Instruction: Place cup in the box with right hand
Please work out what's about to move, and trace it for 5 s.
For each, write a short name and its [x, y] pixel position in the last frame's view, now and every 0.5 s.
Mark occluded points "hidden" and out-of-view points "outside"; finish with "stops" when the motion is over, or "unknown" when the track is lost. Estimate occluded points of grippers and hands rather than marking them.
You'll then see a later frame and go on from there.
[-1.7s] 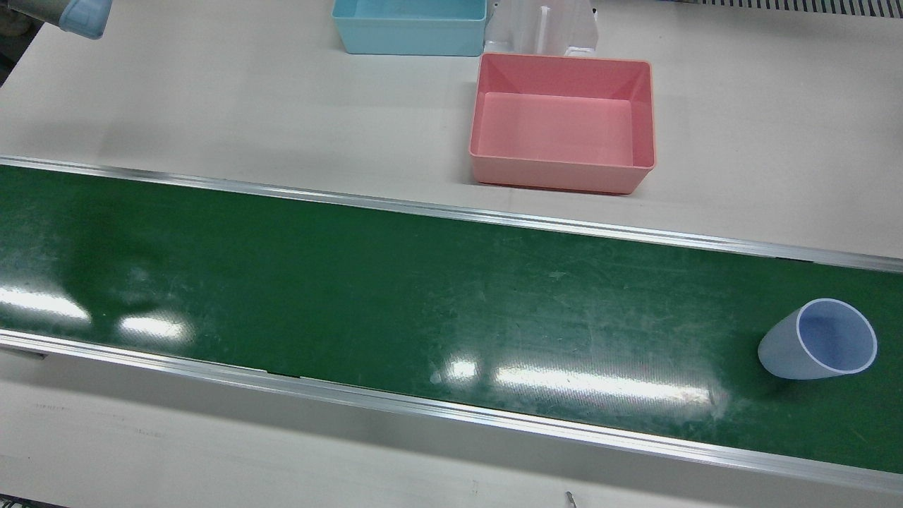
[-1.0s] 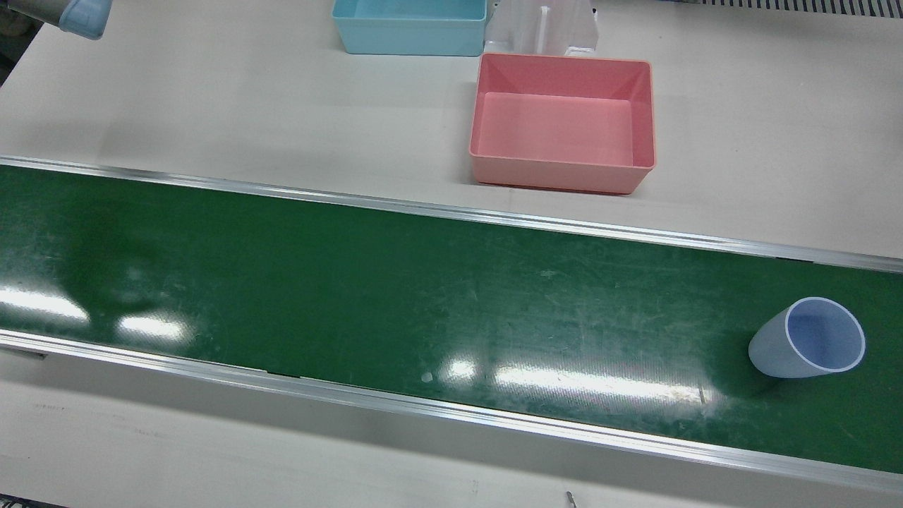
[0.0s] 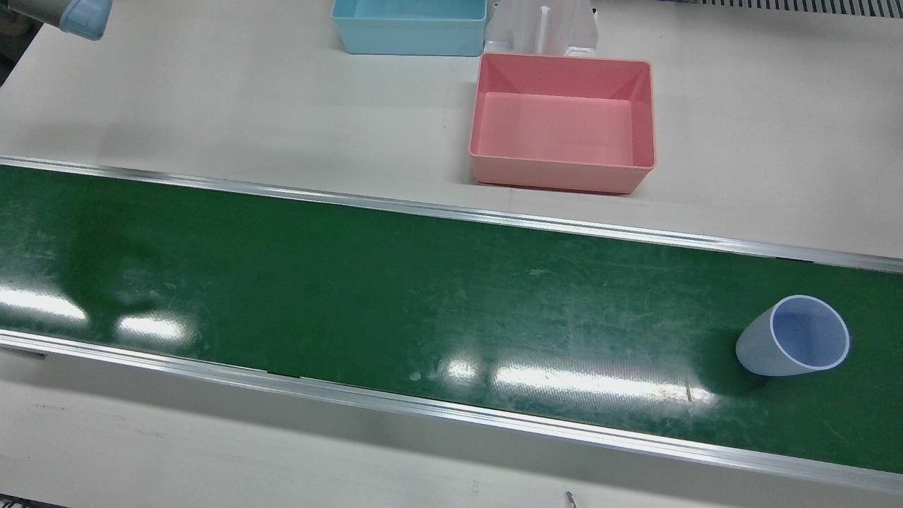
light blue plastic cup: [793, 337] [789, 336] [784, 336] [780, 335] [774, 334] [768, 333] [762, 333] [756, 332] [750, 331] [745, 330] [739, 330]

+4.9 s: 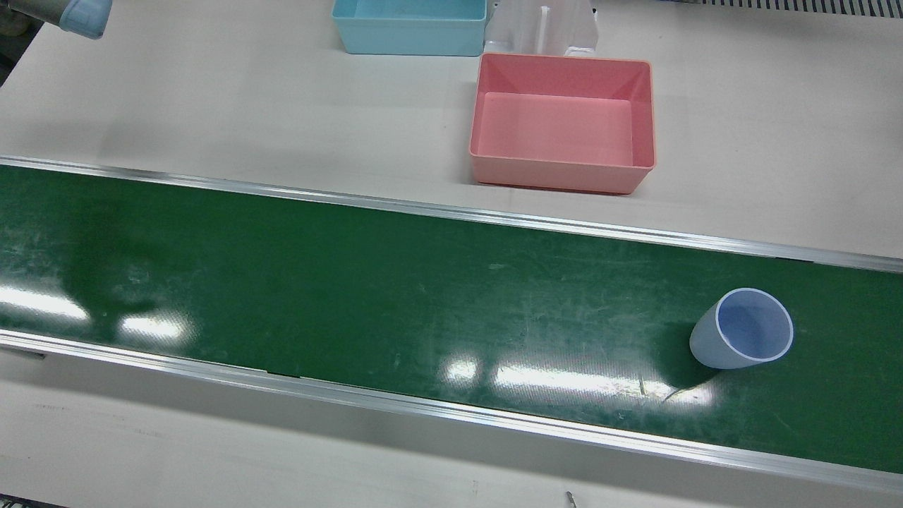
light blue plastic cup: [741, 330] [735, 329] [729, 327] [724, 327] [719, 326] [713, 325] [706, 324] [701, 323] [698, 323] [692, 322] [686, 321]

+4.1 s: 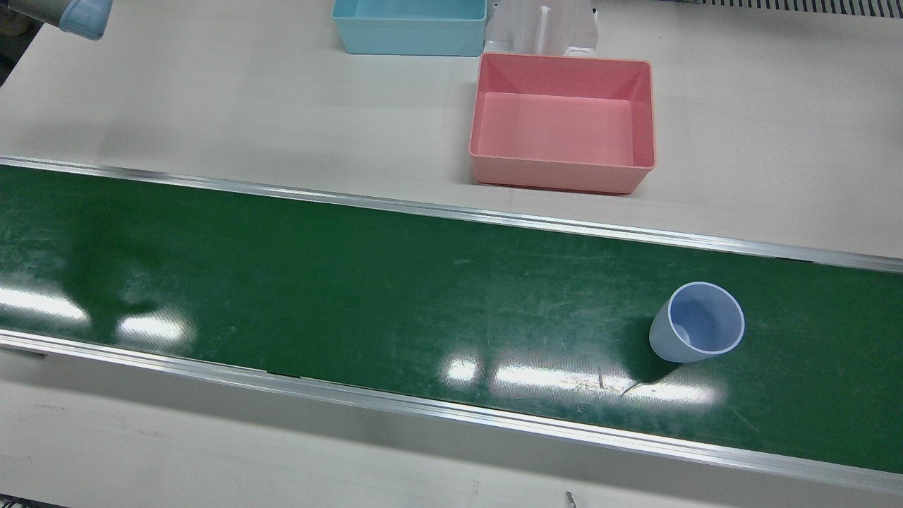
light blue plastic cup: [697, 323] [691, 322] [685, 321] [679, 320] [674, 319] [669, 318] [664, 317] [660, 316] [655, 316] [649, 315] [643, 315]

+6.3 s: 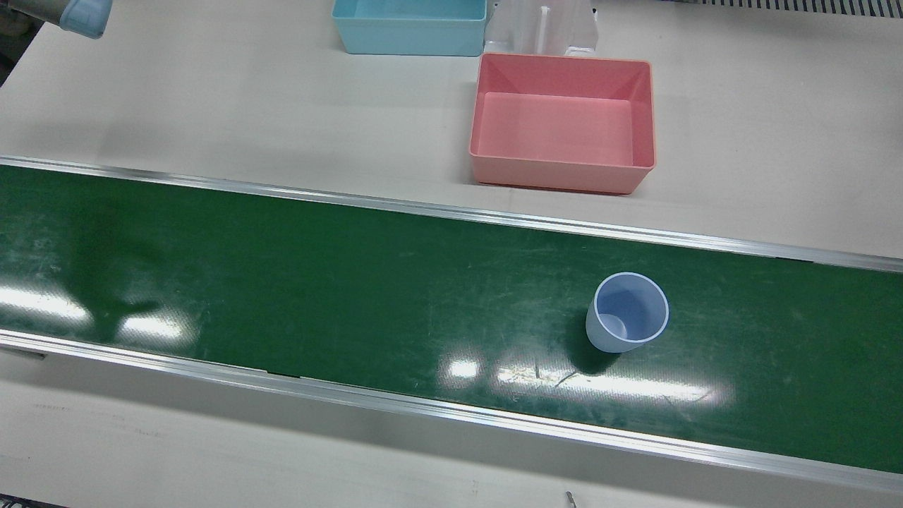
light blue plastic cup: [626, 312] [623, 312] [618, 311] [610, 309] [605, 309] [600, 308] [594, 307] [589, 306] [583, 305] [578, 305] [572, 305]

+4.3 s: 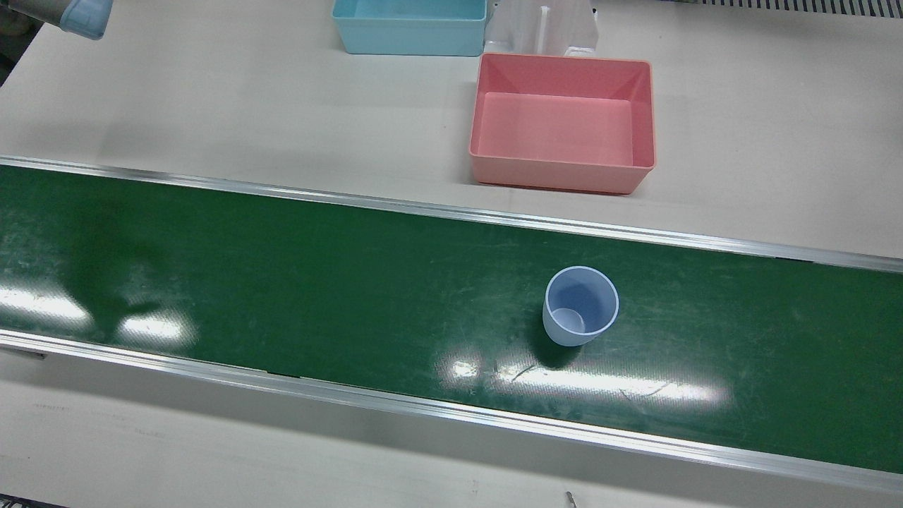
light blue plastic cup: [580, 305] [574, 305] [569, 304] [564, 303] [560, 302] [555, 302] [549, 301] [543, 301] [538, 300] [532, 299] [526, 298]

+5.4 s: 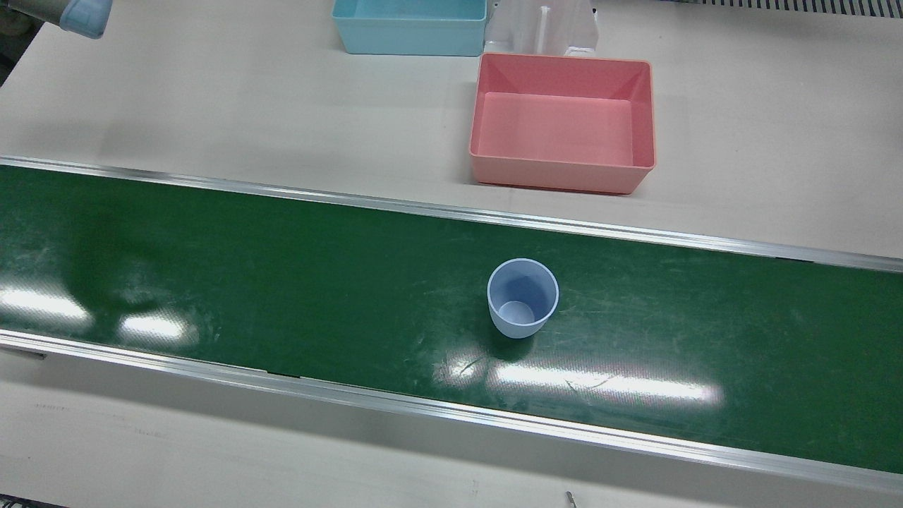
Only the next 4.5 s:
light blue plastic cup: [522, 298] [516, 297] [510, 297] [507, 296] [503, 295] [496, 294] [490, 294] [484, 293] [478, 292] [474, 291]

